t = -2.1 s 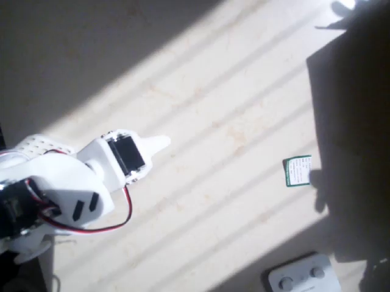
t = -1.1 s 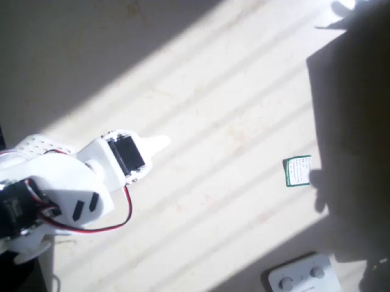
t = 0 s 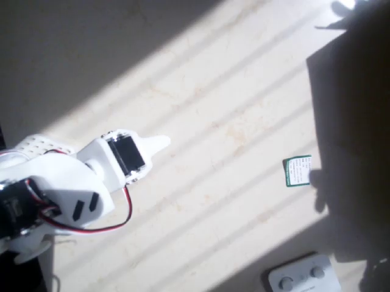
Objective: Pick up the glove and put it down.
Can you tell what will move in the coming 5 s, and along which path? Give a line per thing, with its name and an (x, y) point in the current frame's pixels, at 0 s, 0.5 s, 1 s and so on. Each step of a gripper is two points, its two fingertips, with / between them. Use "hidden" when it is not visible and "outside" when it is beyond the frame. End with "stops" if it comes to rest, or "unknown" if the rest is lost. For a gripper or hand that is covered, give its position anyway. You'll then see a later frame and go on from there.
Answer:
gripper: (162, 144)/(164, 144) (170, 144)/(171, 143) (218, 125)/(220, 124) outside outside outside outside outside outside outside outside

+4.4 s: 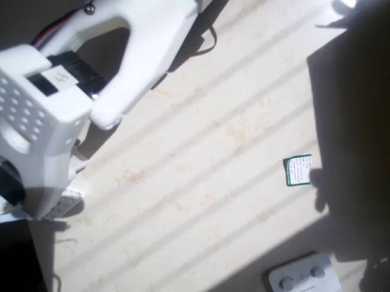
beige knit glove: hidden hidden hidden (373, 159) (352, 168) (335, 175) (333, 175) (335, 172) stops
gripper: outside outside (344, 31)/(346, 30) (364, 174)/(366, 173) (327, 189)/(328, 189) (306, 186)/(308, 186) (307, 186)/(309, 186) (297, 187)/(327, 182) (331, 155)/(371, 143) (301, 104)/(334, 90) (308, 101)/(315, 98)

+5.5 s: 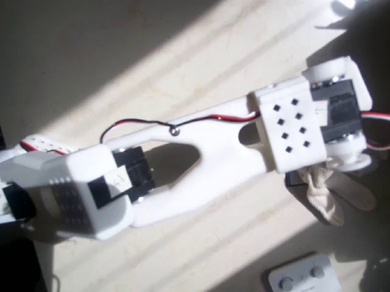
gripper: (311, 100)/(311, 100) (328, 96)/(328, 96) (373, 95)/(373, 95) (253, 129)/(253, 129) (202, 139)/(202, 139) (197, 139)/(197, 139) (197, 139)/(197, 139) (167, 146)/(167, 146) stops

